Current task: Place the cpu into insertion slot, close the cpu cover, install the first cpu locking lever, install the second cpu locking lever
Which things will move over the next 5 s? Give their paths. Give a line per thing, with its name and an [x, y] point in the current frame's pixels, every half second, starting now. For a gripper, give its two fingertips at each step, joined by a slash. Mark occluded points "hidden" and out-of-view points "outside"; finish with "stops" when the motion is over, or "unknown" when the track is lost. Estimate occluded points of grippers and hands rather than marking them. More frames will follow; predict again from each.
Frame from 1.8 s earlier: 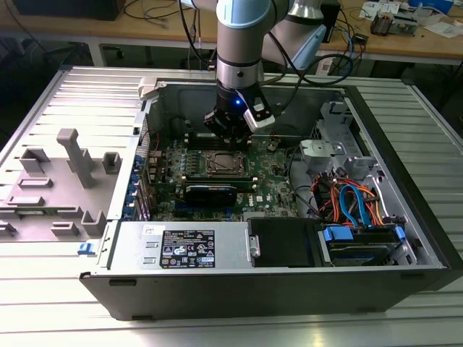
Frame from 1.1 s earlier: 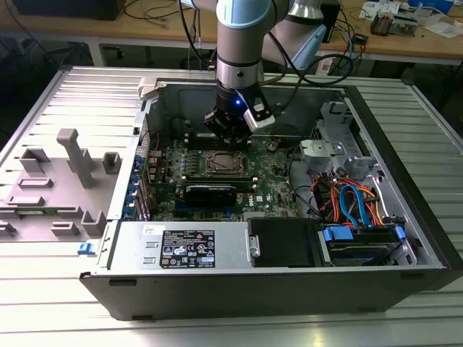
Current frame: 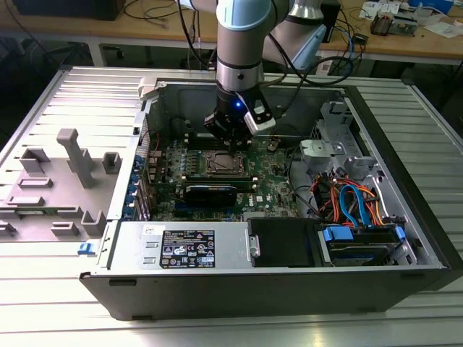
gripper: [232, 152]/[232, 152] [232, 153]/[232, 153] [233, 157]/[232, 157] [233, 155]/[233, 155] [233, 155]/[233, 155] [233, 158]/[233, 158] [234, 157]/[233, 157] [234, 158]/[234, 158] [234, 160]/[234, 160] [234, 163]/[233, 163] [230, 163]/[229, 163]

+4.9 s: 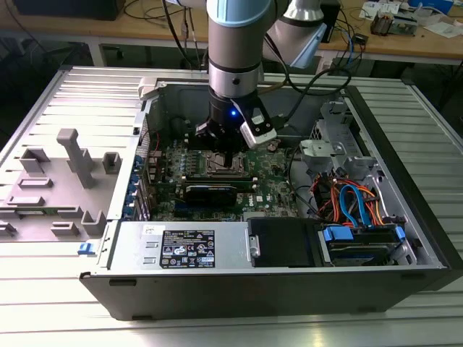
gripper: [233, 162]/[233, 162] [228, 163]/[228, 163] [227, 163]/[227, 163] [227, 166]/[227, 166] [223, 168]/[222, 168] [216, 170]/[216, 170] [211, 173]/[211, 173] [207, 173]/[207, 173] stops

